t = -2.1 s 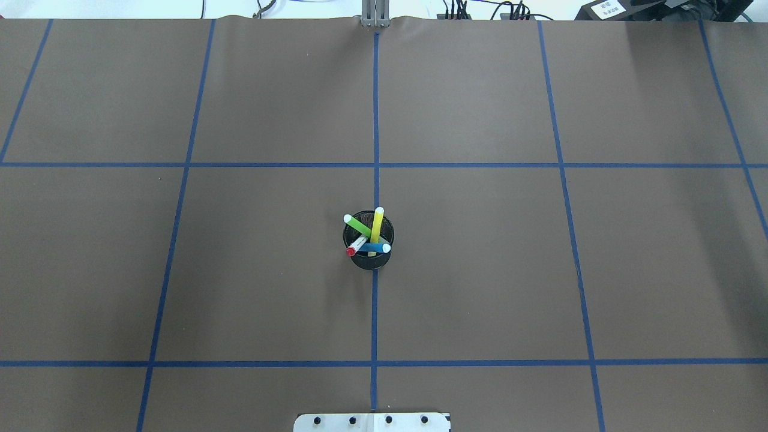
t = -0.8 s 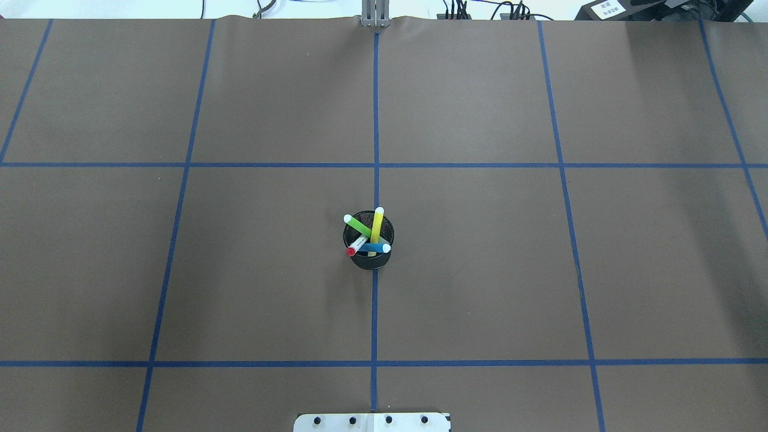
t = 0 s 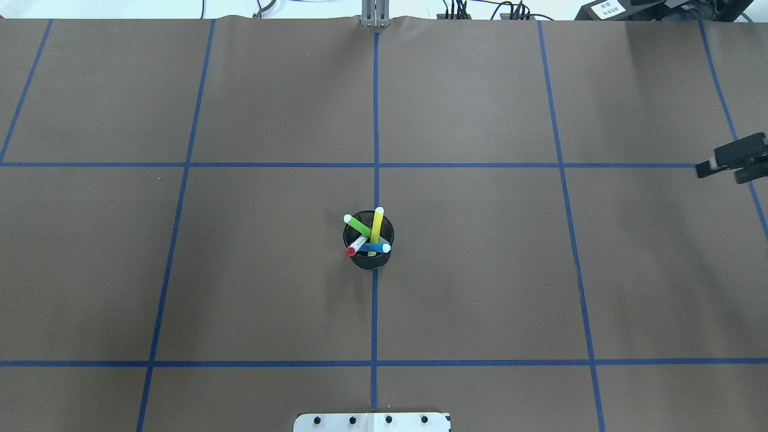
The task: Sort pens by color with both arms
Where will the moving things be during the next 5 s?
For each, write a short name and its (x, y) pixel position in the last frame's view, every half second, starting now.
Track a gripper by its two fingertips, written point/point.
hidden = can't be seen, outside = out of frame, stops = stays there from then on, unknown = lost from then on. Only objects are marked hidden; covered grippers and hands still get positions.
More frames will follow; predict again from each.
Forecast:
robot's right gripper: (686, 176)/(722, 182) (556, 199)/(593, 205) (429, 231)/(472, 232) (382, 254)/(427, 246) (366, 263)/(403, 251) (373, 260)/(396, 251) (377, 250)/(400, 241) (375, 251)/(396, 242) (377, 250)/(392, 243) (380, 248)/(388, 245) (371, 240)/(380, 236)

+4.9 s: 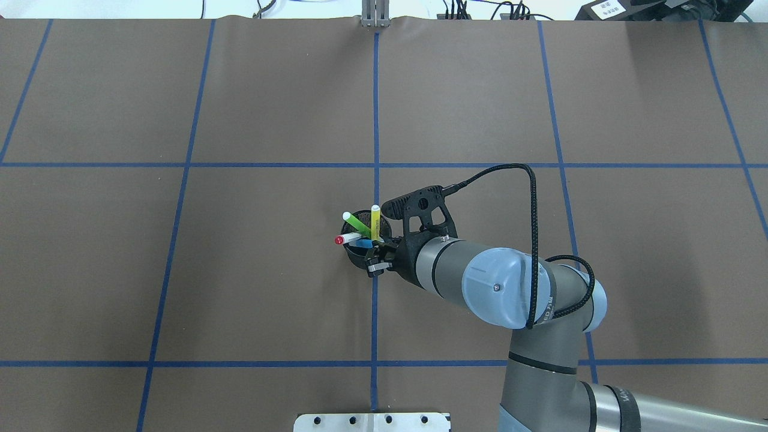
blue pen: (368, 245) (370, 235) (399, 222) (428, 159) (449, 106) (459, 101) (463, 100) (455, 112) (449, 120) stops
robot's left gripper: outside outside outside outside outside outside outside outside outside outside/(13, 102) (129, 136)/(177, 118)
robot's right gripper: (373, 242)/(381, 238) (383, 238)/(392, 235) (409, 225)/(418, 221) (442, 155)/(451, 153) (455, 105)/(464, 106) (466, 105)/(474, 106) (464, 110)/(472, 112) (456, 116)/(464, 117) (438, 115)/(472, 116) (459, 100)/(500, 100) (566, 71)/(604, 73)

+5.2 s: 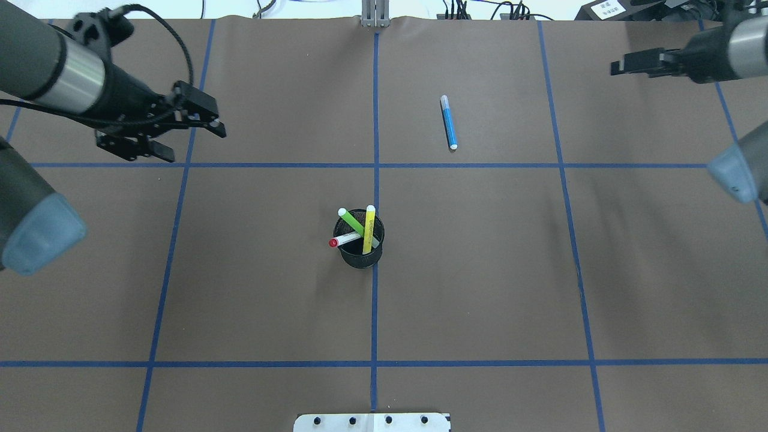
robot's left gripper: (187, 160)/(234, 137) (273, 210)/(318, 184) (294, 238)/(338, 214) (310, 249)/(351, 224) (327, 254)/(354, 238) (345, 248)/(348, 246) (340, 241)/(344, 239) (319, 252)/(358, 229) (320, 254)/(360, 230) (325, 260)/(361, 238) (338, 265)/(368, 246)
robot's right gripper: (624, 72)/(659, 74) (698, 99)/(728, 105) (716, 115)/(749, 115) (724, 118)/(757, 115) stops

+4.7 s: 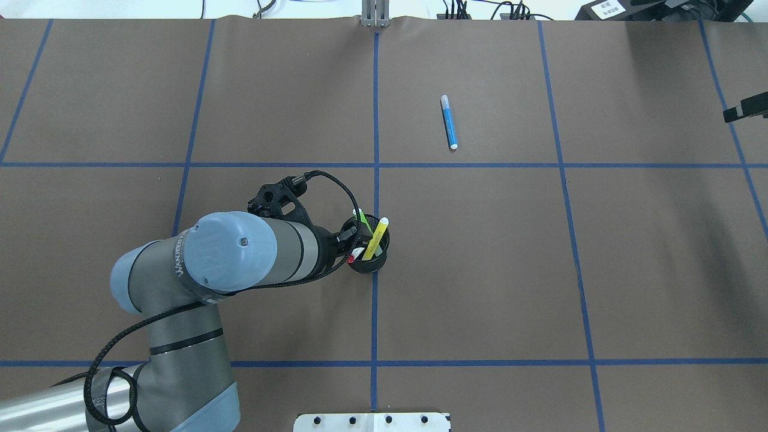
white pen with red cap: (359, 248) (359, 248) (358, 247) (351, 227) (330, 191) hidden (396, 108) hidden hidden hidden (406, 124)
robot's left gripper: (331, 263)/(365, 243) (344, 262)/(363, 250) (350, 258)/(359, 252) (347, 238)/(355, 232) (320, 204)/(328, 197) (344, 143)/(352, 137) (396, 110)/(403, 105) (402, 108)/(409, 103) (403, 114)/(410, 108) (394, 124)/(427, 101) (355, 132)/(391, 107)
robot's right gripper: (727, 117)/(762, 113) (727, 118)/(762, 114) (727, 118)/(762, 114) (727, 118)/(762, 114) (727, 117)/(762, 113) (727, 117)/(762, 113) (727, 117)/(762, 113) (727, 116)/(763, 111) (728, 116)/(764, 111) (727, 115)/(763, 110) (710, 113)/(746, 109)

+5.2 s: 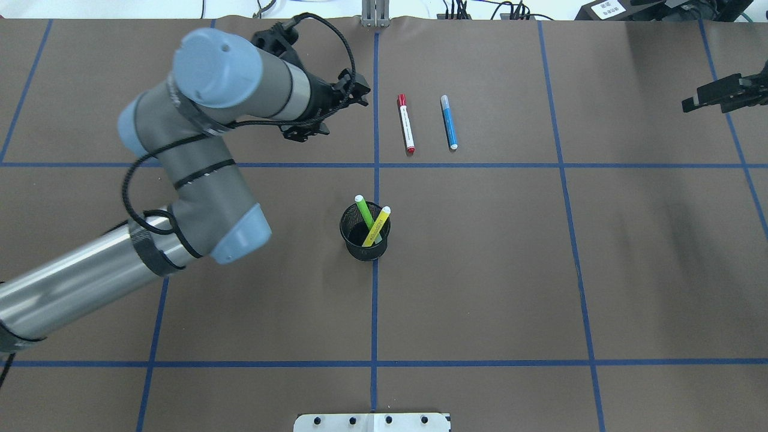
yellow pen: (377, 227) (377, 227) (377, 227) (377, 227) (377, 227) hidden hidden hidden hidden hidden (358, 223)
robot's left gripper: (326, 127)/(361, 101) (218, 117)/(254, 94) (154, 122)/(191, 103) (146, 127)/(183, 109) stops
robot's right gripper: (682, 107)/(719, 107) (549, 99)/(586, 113) (423, 129)/(466, 144) (352, 183)/(398, 186) (332, 196)/(376, 192) (336, 207)/(375, 199) (340, 214)/(375, 203) (343, 214)/(377, 202) (345, 213)/(374, 202) (355, 208)/(364, 204) (347, 184)/(356, 180)

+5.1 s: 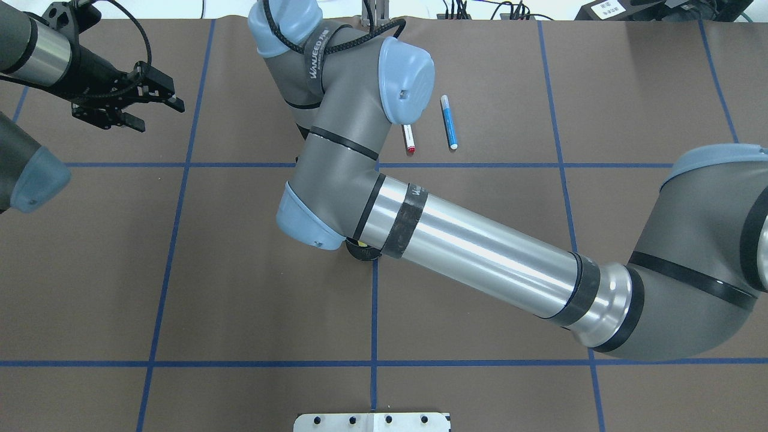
robot's left gripper: (145, 126)/(182, 108) (145, 124)/(182, 106) (143, 124)/(183, 105) (140, 126)/(180, 106) (140, 125)/(180, 106) (140, 126)/(180, 106) (140, 125)/(180, 105) (144, 122)/(184, 102) (209, 138)/(251, 114) (302, 168)/(347, 149) (342, 195)/(382, 181)
robot's right gripper: (346, 179)/(355, 176) (333, 117)/(345, 114) (328, 51)/(340, 49) (331, 38)/(342, 38) (360, 78)/(369, 79) (371, 85)/(379, 86) (369, 88)/(378, 89) (354, 93)/(394, 97) (406, 95)/(449, 94) (508, 96)/(549, 92) (540, 102)/(581, 97)

